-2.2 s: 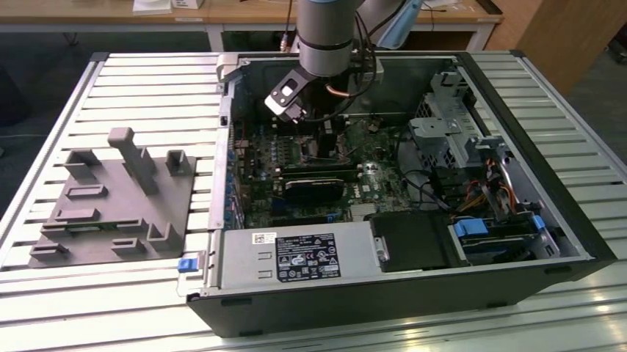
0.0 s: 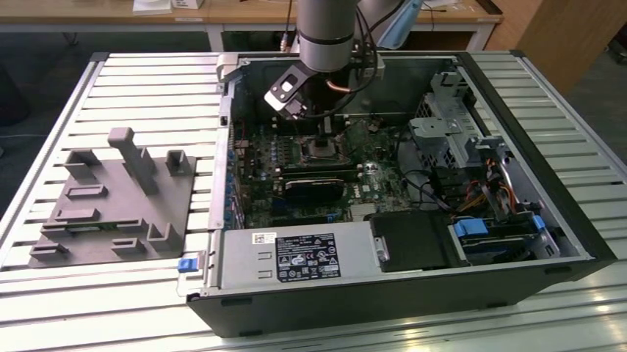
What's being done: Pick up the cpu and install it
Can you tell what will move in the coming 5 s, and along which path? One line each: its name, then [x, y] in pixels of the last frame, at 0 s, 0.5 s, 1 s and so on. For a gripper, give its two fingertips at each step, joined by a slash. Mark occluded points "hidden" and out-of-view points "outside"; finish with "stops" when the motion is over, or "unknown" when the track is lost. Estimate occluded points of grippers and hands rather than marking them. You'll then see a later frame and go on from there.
gripper: [324, 160]/[324, 160] [324, 159]/[324, 159] [324, 159]/[324, 158] [324, 157]/[324, 156] [324, 155]/[324, 155] [324, 154]/[324, 154] [325, 150]/[325, 150] [325, 142]/[325, 141] [326, 142]/[326, 142] [327, 147]/[327, 146] [333, 146]/[333, 146]

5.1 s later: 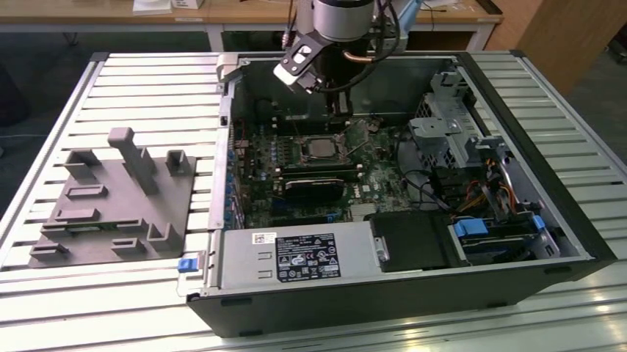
gripper: [335, 146]/[335, 146] [343, 144]/[343, 144] [349, 142]/[349, 141] [353, 140]/[353, 140] [359, 140]/[359, 140] [364, 139]/[363, 139] [365, 139]/[365, 139] [368, 139]/[368, 139] [370, 138]/[370, 138] [373, 138]/[373, 138] [376, 137]/[376, 137]

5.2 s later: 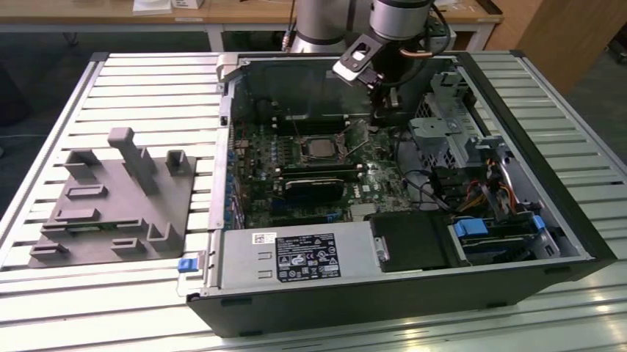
gripper: [377, 137]/[377, 136] [379, 137]/[379, 137] [379, 140]/[378, 139] [377, 140]/[377, 140] [377, 140]/[377, 140] [376, 140]/[376, 140] [374, 141]/[373, 140] [371, 141]/[371, 141] [366, 141]/[366, 141] stops

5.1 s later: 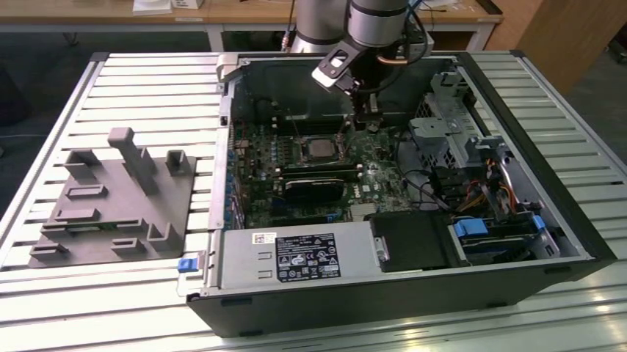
metal CPU socket retention plate: [345, 135] [344, 135] [342, 134] [342, 134] [341, 134] [335, 138] [330, 142] [325, 146] stops
gripper: [361, 142]/[361, 142] [359, 142]/[359, 142] [357, 142]/[357, 142] [355, 143]/[355, 142] [354, 143]/[353, 142] [352, 143]/[352, 143] [351, 143]/[351, 143] [350, 143]/[350, 143] stops

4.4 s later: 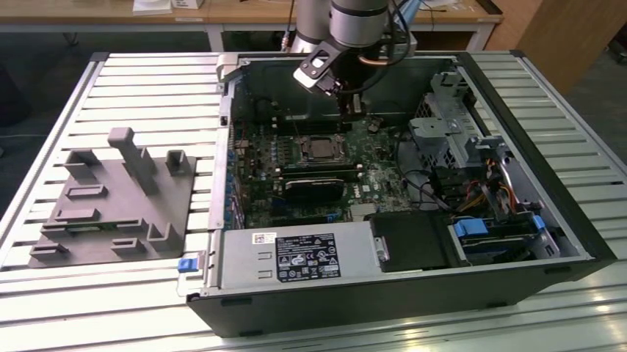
gripper: [347, 143]/[347, 143] [346, 143]/[346, 143] [345, 144]/[345, 143] [344, 144]/[344, 144] [342, 144]/[342, 144] [339, 145]/[339, 145] [338, 148]/[338, 148] [333, 151]/[333, 150] [329, 152]/[329, 152] [327, 154]/[327, 154] [324, 155]/[324, 155]

